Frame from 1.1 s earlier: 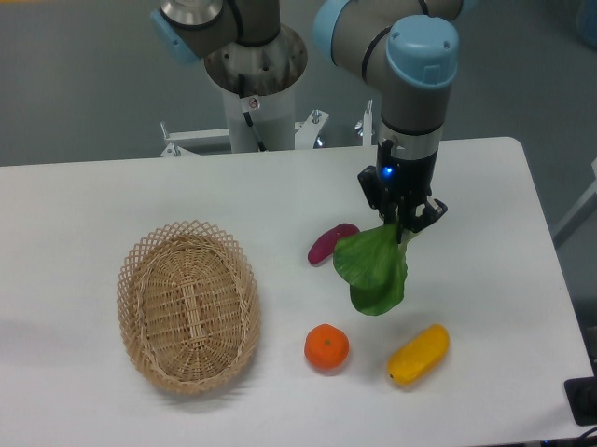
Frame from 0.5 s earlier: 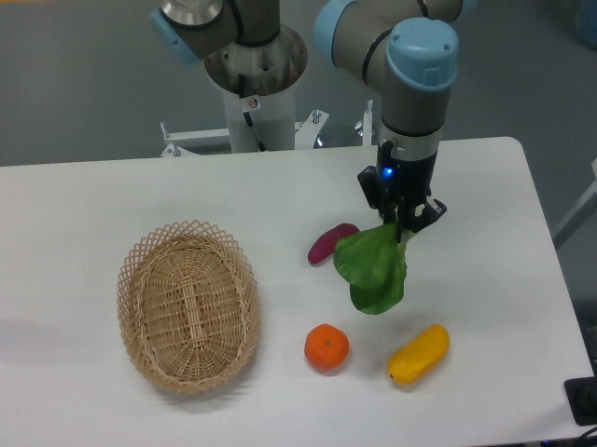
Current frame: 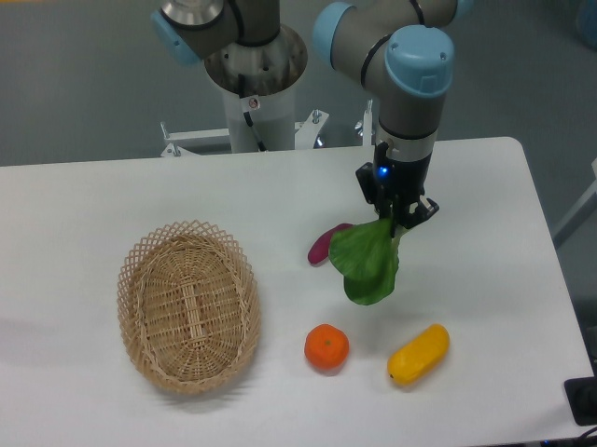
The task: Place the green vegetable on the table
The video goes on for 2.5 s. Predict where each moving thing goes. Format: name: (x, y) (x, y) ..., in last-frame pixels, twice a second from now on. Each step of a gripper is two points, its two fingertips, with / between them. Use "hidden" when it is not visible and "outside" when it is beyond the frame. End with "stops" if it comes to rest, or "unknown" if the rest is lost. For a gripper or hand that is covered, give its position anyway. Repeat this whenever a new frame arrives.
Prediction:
green leafy bok choy: (368, 258) (383, 273) (389, 301) (386, 310) stops
gripper: (394, 234)/(381, 225) (416, 239)/(404, 230) (413, 287)/(401, 277) (425, 293)/(389, 263) (463, 280)/(419, 254) (512, 233)/(460, 210)

